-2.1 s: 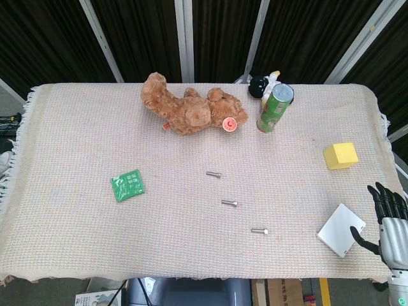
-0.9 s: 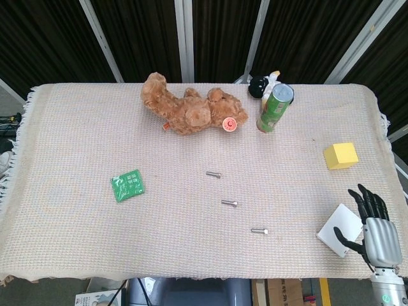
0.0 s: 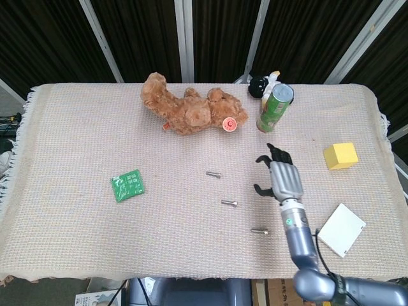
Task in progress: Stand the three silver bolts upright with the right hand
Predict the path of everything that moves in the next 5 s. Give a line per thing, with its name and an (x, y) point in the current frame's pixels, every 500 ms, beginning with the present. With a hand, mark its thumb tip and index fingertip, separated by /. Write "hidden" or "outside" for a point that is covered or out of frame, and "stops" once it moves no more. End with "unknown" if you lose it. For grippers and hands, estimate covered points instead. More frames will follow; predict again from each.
silver bolt: (214, 175) (214, 175) (214, 175) (214, 175) (214, 175) (214, 175) (214, 175) (212, 175) (208, 175) (207, 173) (205, 173)
five-fingered robot hand: (255, 185)/(257, 161) (225, 180)/(228, 159) (212, 180)/(215, 163) (207, 179)/(209, 166) (207, 178)/(209, 168) (207, 176)/(208, 171) (208, 177)/(210, 172) (206, 177)/(208, 172) (203, 176)/(205, 171) (202, 174)/(203, 169) (200, 173)/(202, 169)

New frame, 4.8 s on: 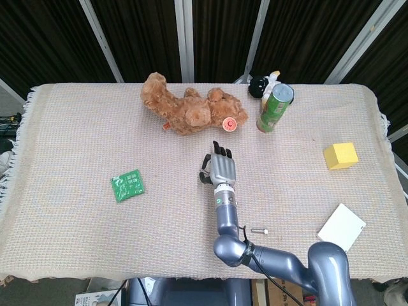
five-fingered robot hand: (201, 173)/(203, 169) (200, 173)/(202, 168) (199, 171)/(201, 167) (199, 171)/(201, 167) (200, 170)/(201, 166) (201, 172)/(202, 163) (204, 178)/(207, 158) (219, 196)/(219, 174) (223, 207)/(224, 191) (225, 207)/(226, 194) (223, 207)/(224, 196)

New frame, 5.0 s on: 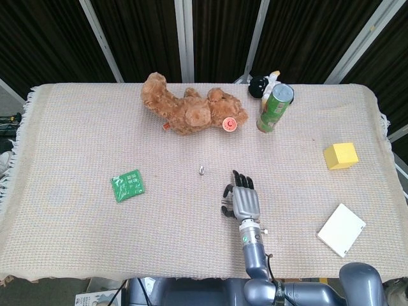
silver bolt: (229, 203) (229, 203) (229, 203) (229, 204) (225, 202) (221, 199) stops
five-fingered robot hand: (223, 207)/(224, 196) (223, 205)/(225, 198) (223, 205)/(225, 200) (222, 205)/(225, 200) (219, 202)/(221, 198) (216, 200)/(218, 195) (217, 198)/(219, 194) (217, 197)/(219, 193) (218, 198)/(219, 186) (228, 201)/(228, 184) (240, 215)/(239, 197)

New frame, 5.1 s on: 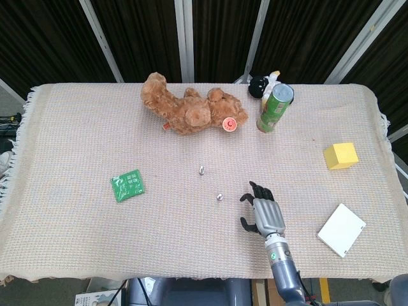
silver bolt: hidden (259, 231) (259, 231) (259, 231) (259, 231) (259, 231) (259, 232) (259, 233) (258, 233) (252, 229) (250, 227)
five-fingered robot hand: (242, 218)/(241, 200) (246, 228)/(245, 212) (249, 232)/(248, 219) (250, 234)/(250, 222) (252, 235)/(252, 226) (253, 235)/(253, 228) (254, 235)/(254, 229) (254, 234)/(255, 230) (252, 233)/(254, 229) (247, 230)/(249, 226) (245, 228)/(247, 223)

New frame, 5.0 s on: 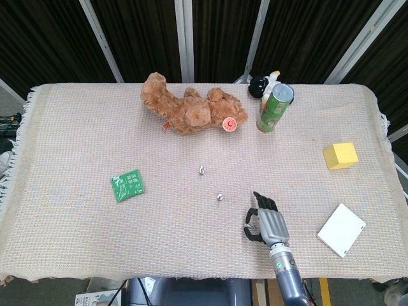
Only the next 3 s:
five-fingered robot hand: (245, 228)/(247, 223) (246, 228)/(247, 223) (247, 226)/(249, 221) (249, 226)/(251, 221) (250, 227)/(251, 221) (282, 224)/(286, 197) (317, 228)/(324, 192)

